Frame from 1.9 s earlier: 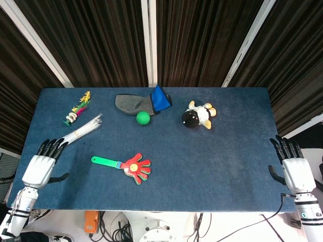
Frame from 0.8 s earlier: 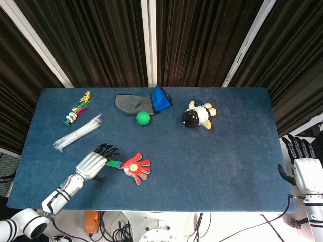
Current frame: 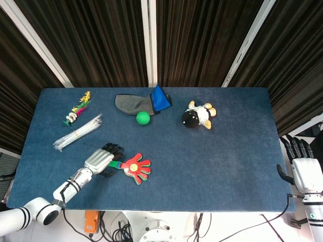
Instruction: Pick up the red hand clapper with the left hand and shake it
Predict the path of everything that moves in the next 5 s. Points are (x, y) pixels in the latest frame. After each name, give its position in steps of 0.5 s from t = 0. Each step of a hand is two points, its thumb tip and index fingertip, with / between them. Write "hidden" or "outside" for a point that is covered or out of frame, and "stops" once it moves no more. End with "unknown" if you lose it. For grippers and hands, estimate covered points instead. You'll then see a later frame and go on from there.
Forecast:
red hand clapper with green handle: (126, 166) (126, 166) (127, 164) (127, 156) (124, 149) (123, 148) (123, 149) (122, 153) (117, 149) (113, 139) (118, 149)
left robot hand: (115, 172)/(124, 156) (117, 171)/(124, 159) (120, 168)/(124, 158) (121, 160)/(124, 152) (118, 154)/(121, 146) (118, 153)/(120, 145) (120, 153)/(123, 142) (115, 155)/(122, 139) (113, 153)/(116, 137) (112, 150)/(109, 137) (112, 153)/(113, 143)

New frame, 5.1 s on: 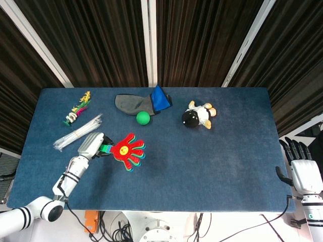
red hand clapper with green handle: (120, 151) (120, 157) (89, 122) (104, 134) (122, 154) (115, 145) (93, 114) (122, 152) (123, 161) (99, 115) (100, 117)
left robot hand: (112, 153)/(114, 145) (107, 154)/(111, 148) (100, 137)/(102, 131) (104, 143)/(107, 133) (108, 151)/(113, 144) (109, 148)/(113, 142) (108, 137)/(110, 130) (113, 153)/(118, 144) (111, 154)/(114, 148) (106, 133)/(105, 126) (107, 135)/(106, 127)

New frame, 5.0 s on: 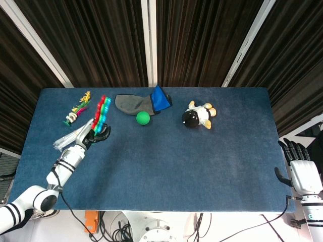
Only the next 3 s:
red hand clapper with green handle: (100, 117) (124, 167) (125, 156) (114, 135) (130, 165) (141, 163) (144, 156)
left robot hand: (107, 135)/(106, 127) (112, 158)/(116, 152) (116, 158)/(119, 149) (113, 146)/(111, 138) (118, 161)/(122, 153) (127, 163)/(131, 153) (132, 158)/(134, 148)

